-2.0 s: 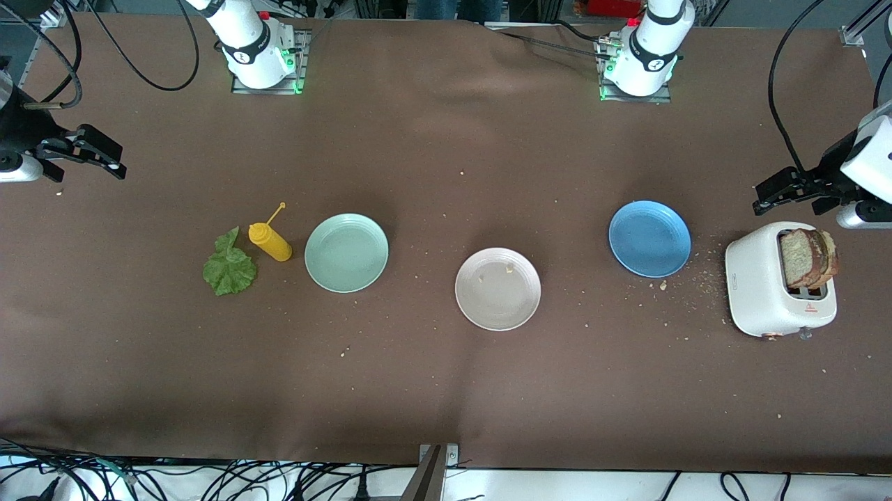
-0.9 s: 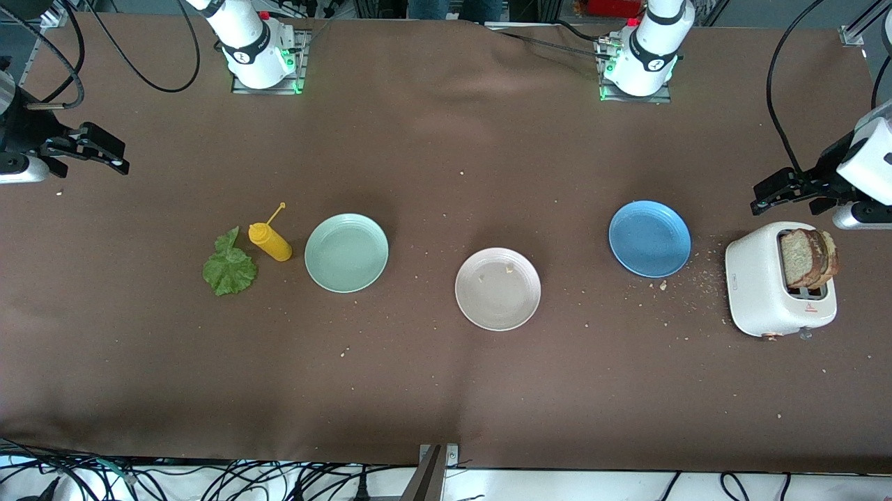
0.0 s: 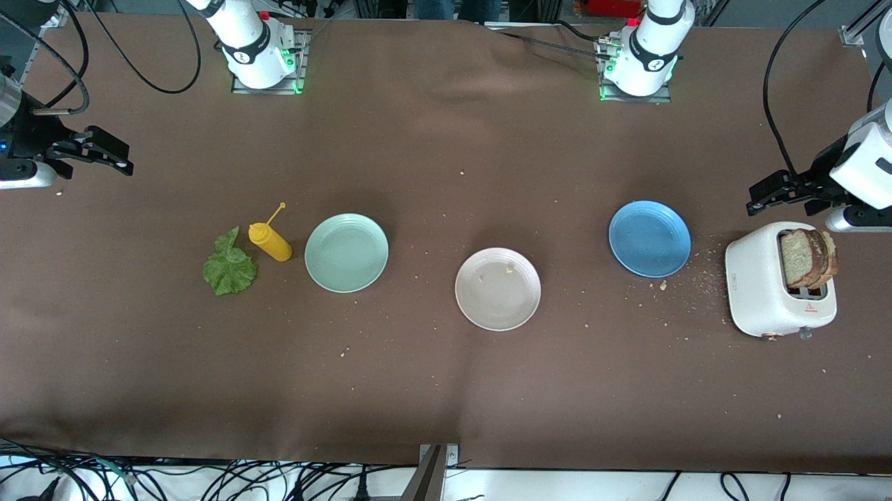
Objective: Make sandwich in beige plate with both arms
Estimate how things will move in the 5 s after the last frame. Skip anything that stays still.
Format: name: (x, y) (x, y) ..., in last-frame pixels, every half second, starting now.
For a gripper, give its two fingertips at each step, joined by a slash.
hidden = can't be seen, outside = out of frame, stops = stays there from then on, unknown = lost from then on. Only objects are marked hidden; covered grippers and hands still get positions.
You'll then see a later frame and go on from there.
robot's left gripper: (750, 210)/(804, 210) (750, 210)/(804, 210) (749, 211)/(802, 211) (748, 211)/(802, 211) (748, 212)/(801, 212) (747, 212)/(801, 212) (748, 213)/(801, 212) (771, 229)/(822, 230) (772, 254)/(819, 256) (769, 260)/(814, 262) (776, 259)/(822, 261)

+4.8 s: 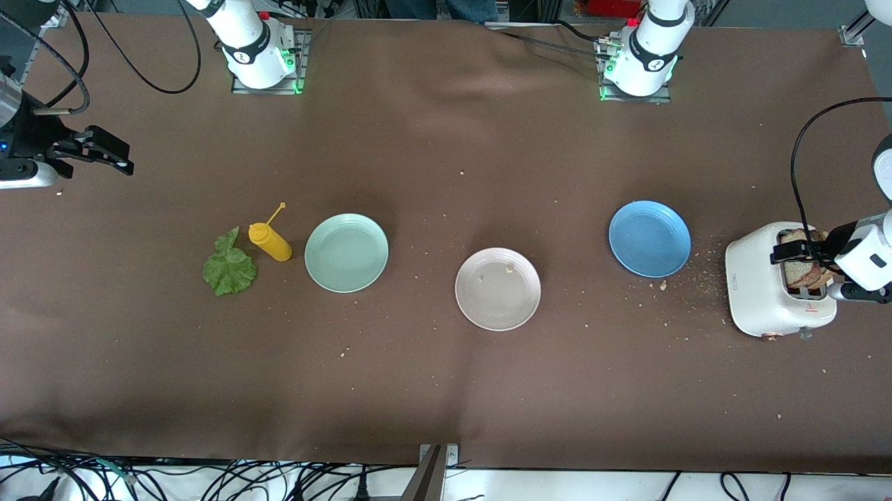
bread slice: (797, 259) (797, 259) (797, 259) (797, 259) (797, 259) (797, 259) (797, 259) (781, 257) (720, 252) (659, 247) (554, 249)
robot's left gripper: (774, 259)/(819, 262) (783, 257)/(829, 260) (780, 258)/(825, 261) (767, 263)/(811, 267) (757, 267)/(801, 271) (771, 265)/(811, 268) (788, 266)/(797, 266) (813, 263)/(818, 263) (788, 249)/(793, 250) (670, 249)/(674, 250) (546, 256)/(548, 257)
robot's right gripper: (72, 173)/(128, 170) (74, 180)/(129, 169) (81, 194)/(125, 167) (116, 208)/(137, 168) (170, 218)/(173, 177) (218, 231)/(218, 195) (235, 246)/(239, 209) (253, 260)/(259, 223) (267, 262)/(271, 226) (275, 249)/(276, 239) (265, 244)/(265, 242)

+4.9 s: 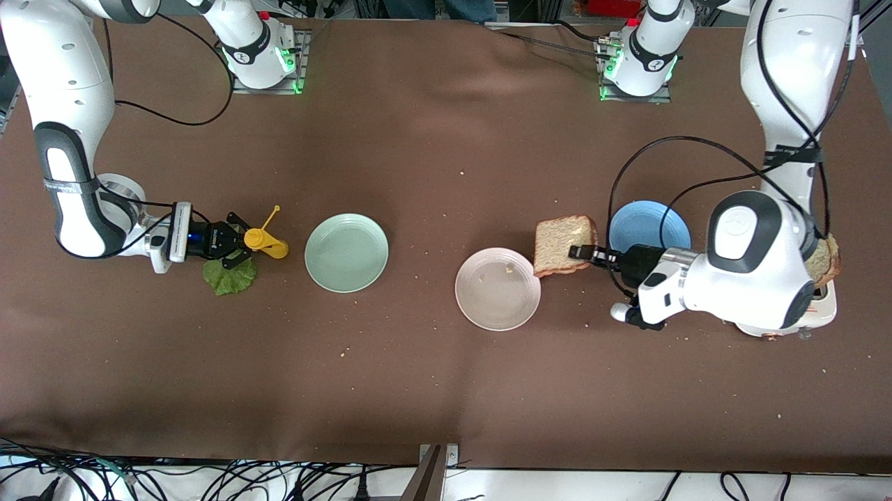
bread slice: (564, 245) (529, 257) (494, 270) (482, 277) (487, 280) (494, 283) stops
yellow mustard bottle: (266, 242) (253, 242) (239, 242) (249, 241) (276, 245) (305, 251) (340, 251) (380, 250) (411, 249) (429, 242) (422, 242)
robot's left gripper: (570, 250)/(572, 251) (498, 268)/(500, 268) (488, 276)/(490, 277) (485, 281)/(489, 281) (490, 287)/(513, 288) (547, 308)/(576, 310) (658, 303)/(695, 306) (733, 281)/(781, 284) (768, 238)/(823, 240) (776, 184)/(834, 186) (781, 181)/(841, 183)
robot's right gripper: (271, 244)/(271, 243) (246, 245)/(246, 244) (235, 244)/(235, 243) (259, 241)/(259, 240) (279, 247)/(279, 246) (302, 248)/(302, 247) (336, 246)/(337, 245) (363, 247)/(364, 246) (405, 251)/(406, 250) (429, 250)/(430, 250) (420, 252)/(420, 251)

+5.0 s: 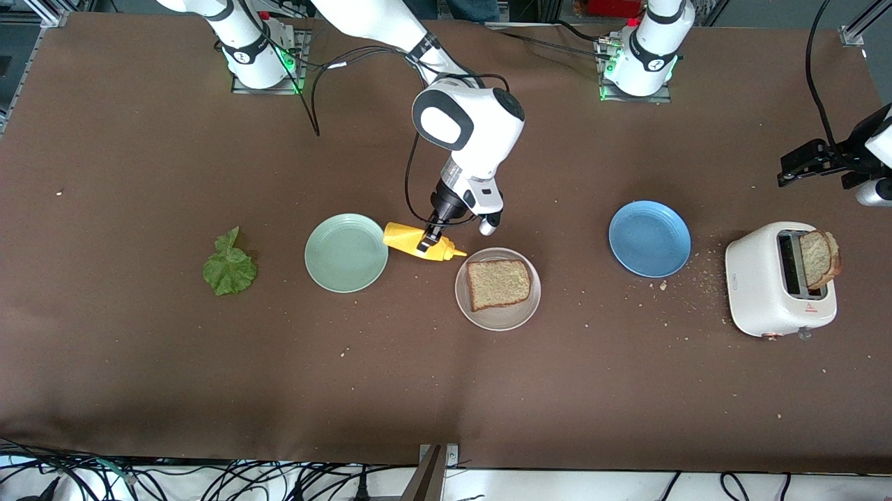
yellow mustard bottle: (422, 242) (407, 240) (383, 246) (339, 254) (290, 238) (276, 224) (270, 218) (275, 225) stops
robot's left gripper: (781, 181)/(841, 183) (780, 179)/(839, 181) (780, 180)/(840, 182) (777, 184)/(836, 186) (777, 189)/(835, 190) (776, 190)/(834, 192) (782, 193)/(839, 195) (817, 212)/(873, 214) (818, 241)/(868, 243) (802, 259)/(845, 259) (813, 261)/(828, 261)
robot's right gripper: (420, 251)/(420, 251) (416, 249)/(417, 248) (375, 254)/(376, 253) (333, 254)/(334, 252) (288, 241)/(288, 239) (283, 221)/(283, 220) (276, 217)/(276, 216) (281, 233)/(278, 220) (244, 256)/(239, 219) (187, 259)/(189, 220) (176, 287)/(196, 254)

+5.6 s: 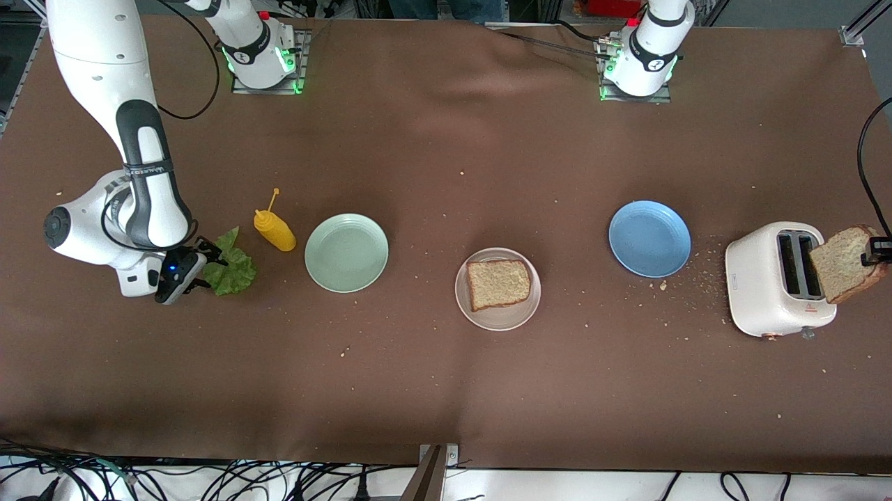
bread slice: (847, 264) (819, 256) (767, 253) (743, 254) (735, 255) (727, 256) (722, 256) (715, 256) (660, 257) (572, 259) (510, 271)
green lettuce leaf: (229, 266) (225, 270) (217, 270) (252, 260) (339, 244) (418, 233) (459, 259) (495, 281) (494, 279) stops
robot's left gripper: (864, 260)/(871, 261) (842, 249)/(849, 250) (775, 248)/(780, 250) (753, 251)/(758, 252) (745, 251)/(750, 253) (743, 252)/(748, 253) (738, 252)/(743, 254) (731, 252)/(736, 254) (689, 256)/(693, 257) (589, 262)/(592, 263) (510, 276)/(513, 277)
robot's right gripper: (203, 284)/(221, 262) (216, 276)/(217, 275) (199, 274)/(200, 273) (212, 250)/(213, 249) (298, 223)/(299, 222) (418, 229)/(419, 229) (486, 264)/(487, 264) (492, 277)/(493, 278) (487, 270)/(502, 279) (423, 248)/(458, 264) (320, 251)/(363, 258)

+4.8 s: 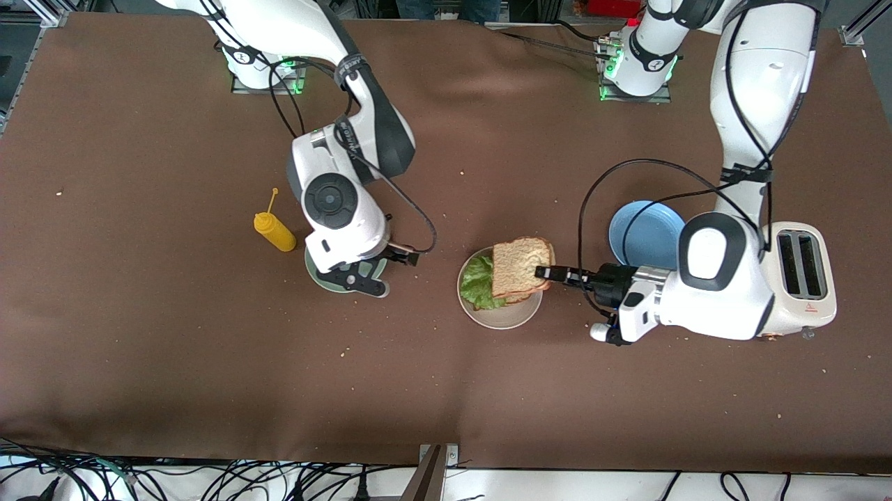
bread slice: (523, 267) (495, 276) (496, 276) (500, 277) (504, 279) stops
robot's left gripper: (535, 270)/(538, 271) (502, 278)/(505, 279) (502, 276)/(511, 277) (513, 290)/(537, 291) (591, 317)/(617, 315) (684, 303)/(722, 305) (741, 275)/(789, 278) (781, 179)/(838, 184) (772, 161)/(829, 167) (775, 166)/(832, 171) (776, 168)/(833, 172)
robot's right gripper: (364, 249)/(404, 261) (272, 247)/(319, 249) (235, 220)/(283, 217) (171, 182)/(222, 177) (74, 181)/(128, 180) (74, 177)/(130, 174) (73, 181)/(127, 180) (71, 183)/(126, 182) (71, 184)/(125, 183) (71, 186)/(126, 185) (78, 188)/(132, 187)

